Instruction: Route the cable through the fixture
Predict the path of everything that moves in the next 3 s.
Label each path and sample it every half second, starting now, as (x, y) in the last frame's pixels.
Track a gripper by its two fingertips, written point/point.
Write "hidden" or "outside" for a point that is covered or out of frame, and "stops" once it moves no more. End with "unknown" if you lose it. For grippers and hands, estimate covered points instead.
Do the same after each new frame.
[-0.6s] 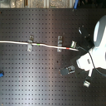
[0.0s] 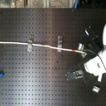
white cable with red and green marks: (45, 46) (48, 46) (48, 45) (47, 45) (46, 45) (43, 45) (41, 45)
robot's right gripper: (95, 59)/(96, 58) (102, 58)/(103, 57) (101, 57)/(102, 57) (100, 54)/(101, 53) (96, 50)/(97, 50) (88, 49)/(89, 49) (82, 47)/(83, 47)

